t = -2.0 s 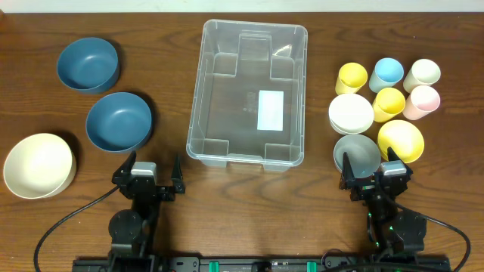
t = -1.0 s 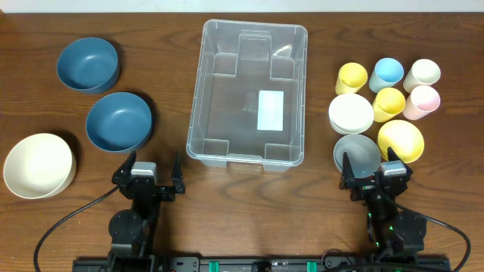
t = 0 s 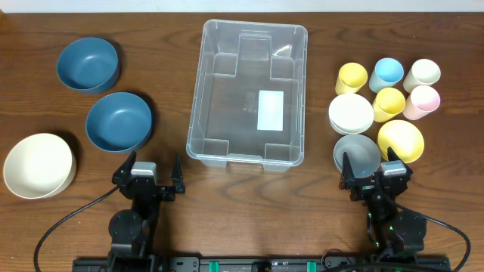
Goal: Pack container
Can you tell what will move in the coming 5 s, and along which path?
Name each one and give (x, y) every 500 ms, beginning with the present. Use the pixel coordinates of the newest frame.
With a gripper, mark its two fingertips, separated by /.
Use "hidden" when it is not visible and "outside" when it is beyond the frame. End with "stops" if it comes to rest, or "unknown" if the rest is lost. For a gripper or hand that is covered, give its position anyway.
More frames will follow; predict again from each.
large blue bowl: (88, 66) (88, 66) (88, 66) (88, 66) (88, 66) (88, 66) (89, 66) (91, 65) (94, 65) (98, 59) (106, 44)
left gripper: (134, 152)/(178, 154) (134, 152)/(178, 154) (133, 154)/(178, 157) (92, 133)/(154, 131) (47, 57)/(91, 74) (41, 54)/(65, 79) (26, 52)/(50, 72) (41, 56)/(61, 74) (57, 60)/(72, 77) (68, 59)/(79, 74) (72, 50)/(81, 63)
right gripper: (346, 153)/(389, 147) (343, 153)/(387, 147) (334, 158)/(374, 146) (338, 144)/(342, 124) (341, 118)/(335, 87) (347, 121)/(343, 97) (349, 122)/(345, 99) (349, 124)/(345, 101) (349, 126)/(345, 103) stops

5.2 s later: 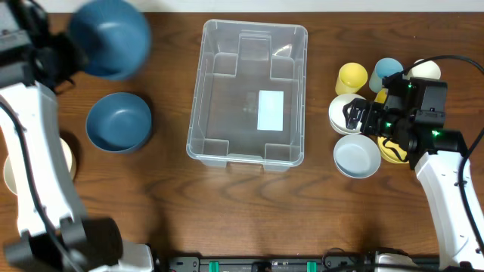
large blue bowl: (109, 39) (197, 68) (245, 70) (253, 67) (250, 83) stops
large blue bowl: (119, 122) (119, 122) (119, 122) (119, 122) (119, 122) (119, 122) (119, 122) (120, 122) (127, 103) (136, 80) (215, 77)
left gripper: (74, 47)/(82, 59) (166, 62)/(169, 74) (220, 60)/(222, 69) (227, 54)/(229, 66) (215, 39)/(217, 63) (171, 58)/(177, 81) (120, 85)/(130, 105) (95, 107)/(100, 119) (105, 96)/(107, 107) (113, 79)/(115, 91) (192, 74)/(193, 85)

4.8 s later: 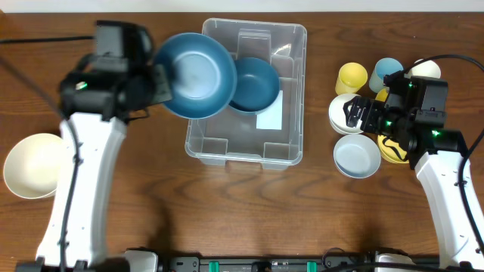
large blue bowl: (250, 86) (250, 86) (249, 87) (251, 88) (254, 90) (264, 95) (267, 93) (267, 91) (266, 89) (263, 81) (259, 70)
large blue bowl: (194, 76) (247, 79) (248, 83) (250, 85) (253, 88) (264, 92) (267, 90) (267, 88) (266, 87) (263, 78) (259, 68)
left gripper: (169, 74)/(171, 85) (225, 75)/(226, 84) (231, 75)/(232, 84) (234, 79)/(235, 97) (250, 86)/(248, 108) (256, 90)/(254, 108) (257, 81)/(255, 98) (266, 92)/(262, 110) (276, 108)/(269, 129) (271, 100)/(265, 121) (261, 86)/(258, 106)

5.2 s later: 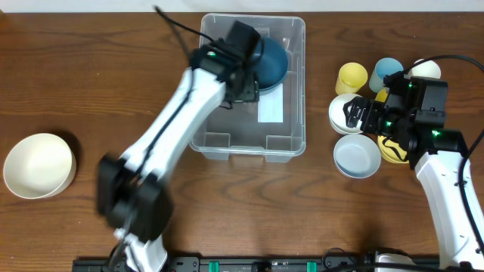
large cream bowl: (39, 166) (39, 166) (39, 166) (39, 166) (47, 145) (55, 123) (93, 98) (211, 66) (249, 56) (257, 59) (257, 60)
left gripper: (257, 80)/(256, 100) (120, 108)/(123, 122) (3, 134)/(10, 143) (15, 155)/(18, 165) (24, 142)/(27, 153) (32, 129)/(35, 141) (69, 108)/(72, 120) (184, 68)/(186, 79) (226, 54)/(227, 64) (211, 49)/(215, 64) (153, 39)/(166, 66)

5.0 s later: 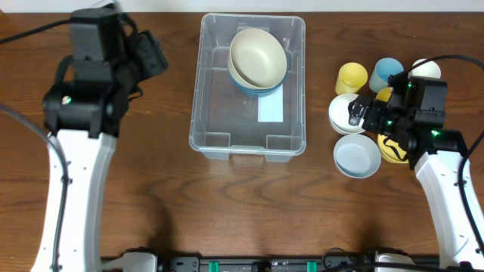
large blue bowl: (258, 67) (258, 67) (259, 67) (262, 67) (266, 67) (266, 67) (267, 70) stops
large blue bowl: (258, 65) (258, 65) (259, 65) (262, 65) (266, 65) (266, 65) (268, 67) stops
large cream bowl: (257, 60) (258, 59) (259, 59) (262, 59) (266, 59) (266, 59) (269, 60) (269, 63) stops
left gripper: (153, 39)/(166, 66) (192, 50)/(199, 72) (230, 61)/(232, 78) (250, 64)/(250, 79) (253, 61)/(252, 75) (252, 60)/(251, 71) (252, 62)/(252, 72) (251, 57)/(253, 72) (247, 51)/(252, 73) (210, 53)/(217, 73) (96, 59)/(111, 80)

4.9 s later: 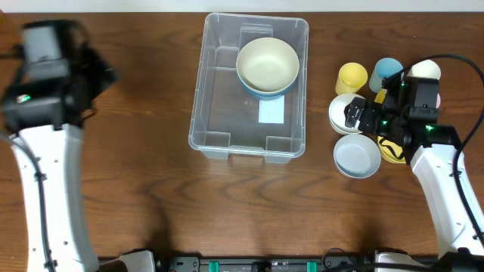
small yellow bowl: (401, 142) (401, 142) (401, 142) (401, 142) (401, 142) (401, 142) (401, 145) (413, 134) (349, 95) (276, 65) (245, 91)
left gripper: (100, 57)/(114, 79) (79, 68)/(96, 88) (59, 78)/(78, 96) (54, 80)/(74, 98) stops
right gripper: (347, 126)/(346, 107) (346, 129)/(346, 110) (344, 131)/(345, 113) (374, 139)/(379, 125) (398, 147)/(407, 135) (400, 152)/(409, 142) (404, 152)/(410, 145) (412, 149)/(419, 142) (355, 107)/(359, 98) (289, 69)/(290, 60) (255, 90)/(255, 81)

